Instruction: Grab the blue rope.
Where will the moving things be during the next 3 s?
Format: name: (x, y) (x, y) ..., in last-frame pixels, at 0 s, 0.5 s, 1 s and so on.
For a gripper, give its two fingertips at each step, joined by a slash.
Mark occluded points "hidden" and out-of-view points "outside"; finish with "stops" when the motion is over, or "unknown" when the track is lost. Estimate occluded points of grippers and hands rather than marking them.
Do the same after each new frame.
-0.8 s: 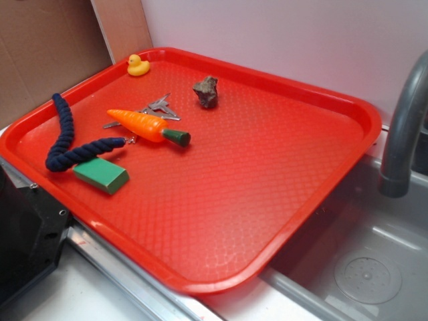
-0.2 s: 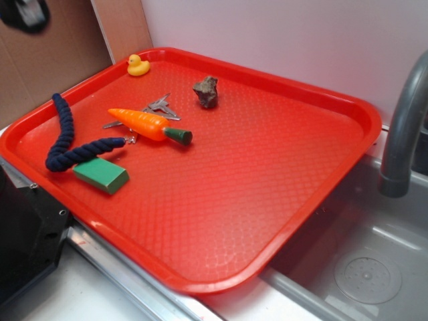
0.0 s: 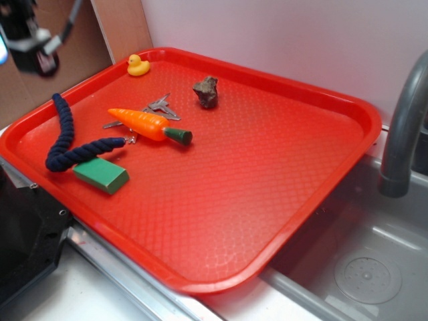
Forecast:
dark blue rope: (70, 143) (70, 143) (70, 143) (68, 139) (60, 118) (53, 98) (48, 86)
robot's right gripper: (3, 63)/(46, 72) (28, 118)/(72, 120) (43, 139)/(85, 140) (58, 143)/(97, 143) (66, 143)/(88, 144) (69, 110)/(84, 113) (89, 20)/(102, 24)

